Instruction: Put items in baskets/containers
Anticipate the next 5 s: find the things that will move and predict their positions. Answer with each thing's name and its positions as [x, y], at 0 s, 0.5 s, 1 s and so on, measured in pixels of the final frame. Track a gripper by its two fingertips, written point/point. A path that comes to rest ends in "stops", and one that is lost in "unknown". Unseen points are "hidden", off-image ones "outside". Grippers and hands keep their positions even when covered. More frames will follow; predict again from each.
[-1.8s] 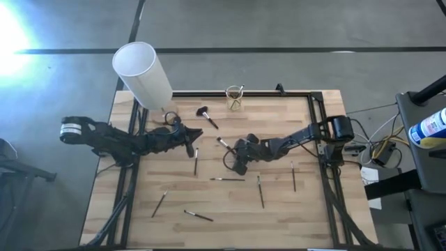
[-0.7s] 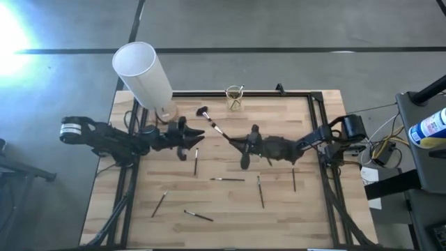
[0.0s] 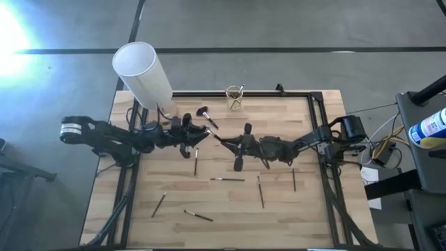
medium black makeup brush: [214, 135] [213, 135] [216, 120] [227, 94] [232, 95] [236, 96] stops
robot's left gripper: [209, 129]/[209, 133] [211, 123]/[211, 126] [216, 110]/[216, 111] [229, 79]/[229, 80] [235, 75]/[235, 76] [232, 81]/[234, 82] [225, 82]/[226, 84] [212, 127]/[212, 127] [205, 138]/[205, 138] stops
robot's right gripper: [222, 142]/[222, 140] [221, 142]/[222, 140] [226, 146]/[227, 141] [235, 152]/[235, 151] [235, 154]/[235, 154] [235, 155]/[235, 155] [234, 155]/[234, 155] [242, 156]/[242, 156] [259, 164]/[259, 163] [241, 175]/[241, 170] [240, 179]/[240, 176]

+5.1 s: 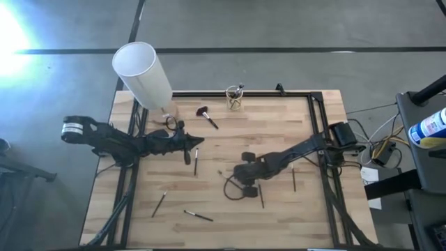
thin black makeup brush: [231, 181] [230, 183] [229, 185] [229, 187] [229, 188] [229, 178] [230, 161] [224, 154] [211, 153] stops
robot's left gripper: [204, 139]/[204, 139] [204, 140]/[204, 140] [204, 140]/[204, 140] [204, 140]/[204, 140] [204, 140]/[204, 140] [202, 136]/[203, 137] [205, 140]/[205, 144] [209, 149]/[208, 154] [212, 151]/[212, 156] [212, 149]/[212, 154] [219, 151]/[219, 156]
robot's right gripper: [240, 179]/[240, 176] [236, 178]/[236, 175] [236, 183]/[237, 179] [231, 187]/[232, 182] [230, 190]/[231, 186] [234, 181]/[234, 181] [229, 160]/[229, 160] [223, 153]/[223, 153] [217, 154]/[217, 153] stops

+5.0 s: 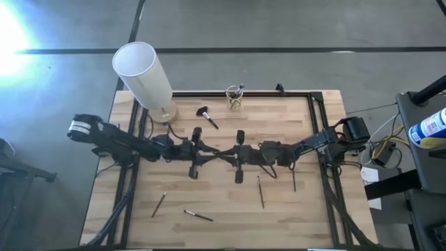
thin black makeup brush: [212, 152] [212, 153] [213, 151] [213, 150] [213, 150] [213, 147] [216, 127] [226, 95] [231, 97] stops
robot's left gripper: [219, 151]/[219, 156] [219, 153]/[219, 153] [219, 151]/[219, 151] [219, 150]/[219, 151] [219, 150]/[219, 151] [219, 146]/[219, 148] [211, 138]/[212, 143] [204, 130]/[205, 135] stops
robot's right gripper: [216, 154]/[216, 154] [217, 156]/[217, 155] [220, 151]/[220, 151] [219, 153]/[220, 146] [213, 150]/[214, 143] [214, 144]/[214, 144] [224, 113]/[224, 113] [233, 79]/[233, 79] [237, 79]/[237, 79] [240, 73]/[240, 73] [238, 81]/[238, 81]

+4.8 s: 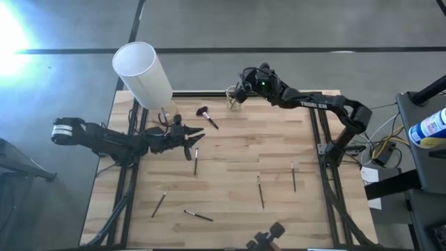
robot's left gripper: [203, 129]/[205, 134] [203, 129]/[205, 134] [203, 130]/[205, 134] [202, 141]/[202, 142] [179, 167]/[179, 167] [161, 179]/[165, 183] [163, 183]/[167, 187] [165, 186]/[168, 190] [168, 187]/[168, 187] [175, 185]/[175, 185] [159, 172]/[161, 175]
robot's right gripper: [240, 76]/[240, 76] [238, 83]/[238, 83] [243, 86]/[246, 84] [245, 110]/[245, 110] [251, 122]/[251, 122] stops

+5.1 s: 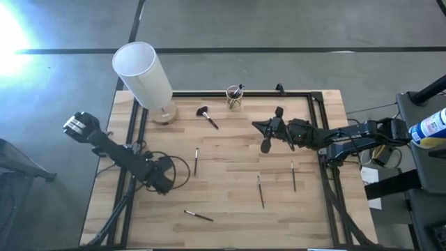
thin black makeup brush: hidden [147, 182] [157, 182] [171, 177] [206, 161] [220, 148] [222, 143] [221, 143] [229, 112] [233, 90] [233, 94]
robot's left gripper: [157, 171]/[159, 174] [155, 172]/[157, 175] [164, 173]/[164, 173] [183, 169]/[183, 169] [213, 156]/[213, 156] [222, 144]/[222, 144] [222, 139]/[222, 139] [222, 138]/[222, 138] [220, 132]/[221, 136] stops
robot's right gripper: [252, 123]/[252, 123] [252, 123]/[252, 123] [252, 123]/[252, 123] [252, 123]/[252, 123] [252, 124]/[252, 124] [235, 140]/[235, 139] [224, 144]/[224, 138] [219, 144]/[218, 142] [227, 111]/[227, 111] [231, 82]/[231, 81] [228, 85]/[230, 83]

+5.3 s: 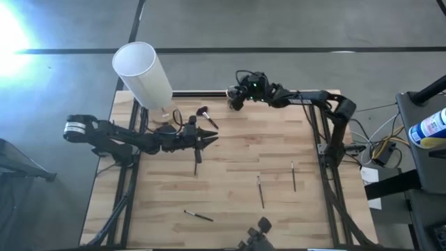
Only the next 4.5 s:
thin black makeup brush: [196, 162] [196, 162] [196, 162] [196, 162] [196, 162] [196, 162] [192, 160] [190, 157] [203, 149] [217, 144]
robot's left gripper: [217, 133]/[218, 137] [217, 135]/[218, 138] [225, 139]/[226, 143] [227, 140]/[227, 140] [207, 136]/[210, 139] [197, 144]/[200, 147] [195, 150]/[198, 152] [201, 148]/[201, 148] [215, 137]/[215, 137] [221, 137]/[221, 137]
robot's right gripper: [231, 92]/[234, 89] [244, 98]/[244, 98] [245, 90]/[245, 90] [245, 105]/[245, 105] [249, 114]/[249, 114] [249, 114]/[249, 114] [249, 114]/[249, 114] [249, 114]/[249, 114] [249, 114]/[249, 114] [244, 122]/[244, 122]

